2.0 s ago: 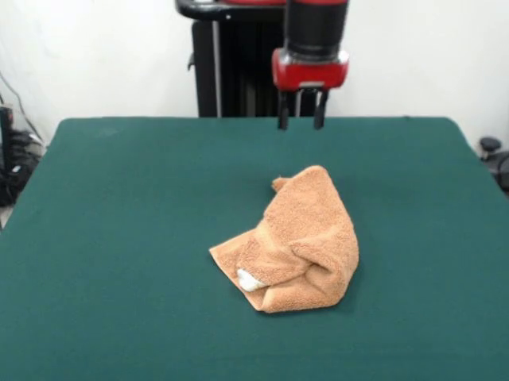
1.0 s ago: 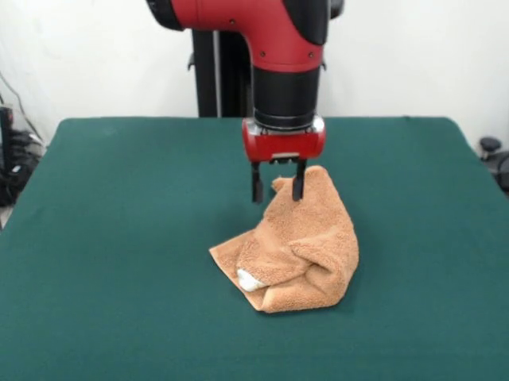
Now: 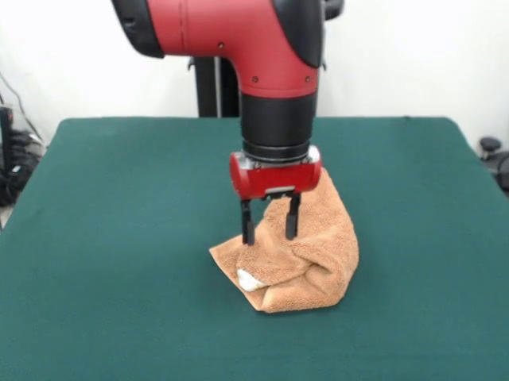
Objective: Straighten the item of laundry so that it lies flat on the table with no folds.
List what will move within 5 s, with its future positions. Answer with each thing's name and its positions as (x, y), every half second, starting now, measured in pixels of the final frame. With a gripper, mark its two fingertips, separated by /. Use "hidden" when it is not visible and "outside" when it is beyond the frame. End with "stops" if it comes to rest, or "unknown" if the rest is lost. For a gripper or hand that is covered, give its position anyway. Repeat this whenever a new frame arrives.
orange towel: (297, 249) (297, 249) (297, 249) (297, 249) (295, 249) (296, 249) (303, 247) (321, 249) (340, 250) stops
gripper: (291, 238)/(259, 242) (281, 249)/(252, 254) (280, 255)/(251, 260) (281, 256)/(252, 262) (264, 261)/(264, 261) (265, 261)/(265, 261) (287, 231)/(287, 231) (364, 202)/(364, 202) (416, 196)/(416, 196) (425, 188)/(425, 188) (417, 187)/(417, 187)

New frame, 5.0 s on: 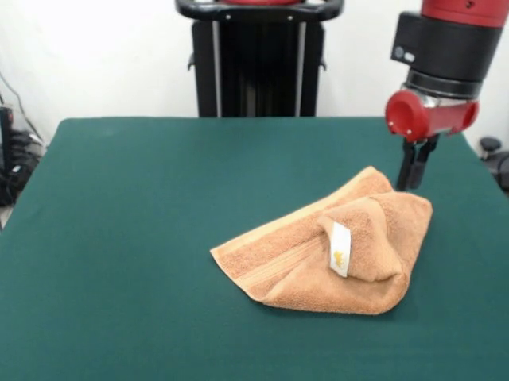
orange towel: (339, 250) (339, 250) (339, 250) (339, 250) (339, 250) (340, 250) (341, 250) (343, 251) (344, 250) (346, 249) (349, 247)
gripper: (417, 187)/(417, 187) (392, 190)/(365, 195) (298, 202)/(265, 204) (274, 215)/(239, 219) (328, 226)/(294, 235) (356, 225)/(325, 238) (361, 228)/(333, 241) (372, 232)/(354, 242) (373, 234)/(373, 234) (386, 221)/(386, 221) (450, 219)/(450, 219)

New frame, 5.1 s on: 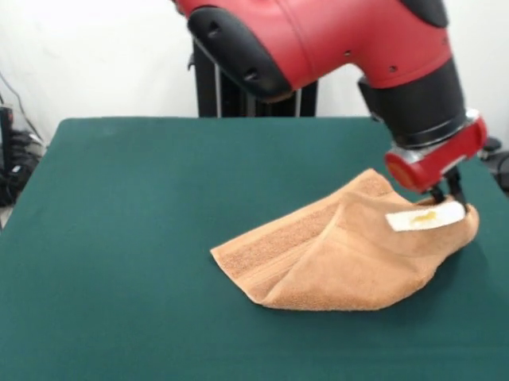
orange towel: (350, 247) (369, 246) (382, 254) (386, 261) (387, 264) (385, 274) stops
gripper: (466, 219)/(466, 219) outside outside outside outside/(507, 241) (481, 220)/(452, 236) (491, 219)/(465, 234) (503, 211)/(480, 226) (450, 214)/(424, 227) (399, 221)/(369, 233) (363, 222)/(333, 234)

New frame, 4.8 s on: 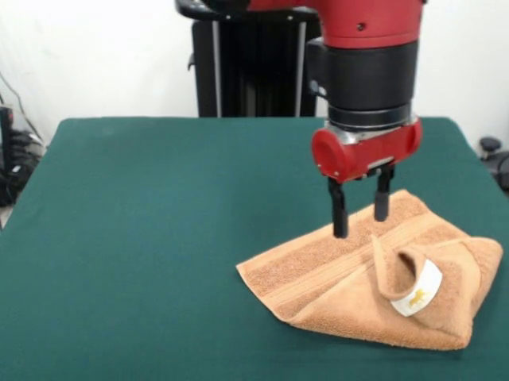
gripper: (377, 221)/(347, 233) (349, 224)/(319, 235) (344, 226)/(315, 238) (329, 234)/(302, 246) (330, 248)/(304, 261) (344, 256)/(319, 270) (344, 259)/(319, 273) stops

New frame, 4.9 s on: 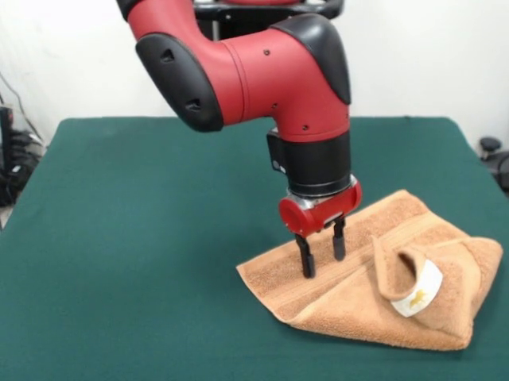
orange towel: (385, 276) (384, 275) (382, 273) (361, 260) (339, 247) (319, 235) (317, 234) stops
gripper: (342, 261)/(320, 274) (341, 259)/(319, 272) (339, 256)/(318, 269) (324, 247)/(302, 258) (300, 232)/(279, 243) (276, 214)/(253, 224) (260, 197)/(238, 207) (257, 185)/(236, 194) (270, 170)/(249, 180) (308, 176)/(287, 187) (340, 194)/(319, 207)

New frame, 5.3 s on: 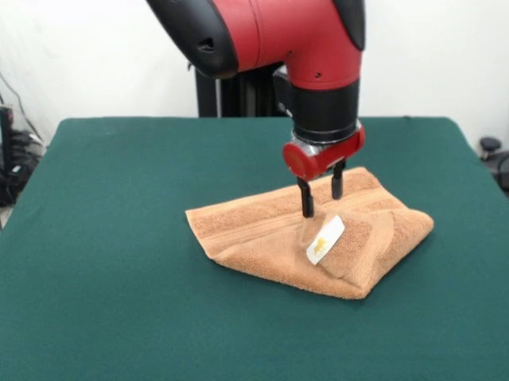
orange towel: (314, 232) (314, 232) (314, 232) (315, 232) (316, 232) (316, 233) (316, 233) (318, 235) (319, 236) (322, 236) (325, 237)
gripper: (339, 199)/(318, 212) (345, 200)/(324, 213) (348, 207)/(328, 221) (356, 217)/(338, 231) (364, 223)/(347, 238) (363, 224)/(345, 238) (364, 226)/(346, 241) (371, 234)/(353, 249) (377, 236)/(357, 250) (395, 236)/(376, 251) (451, 229)/(434, 245)

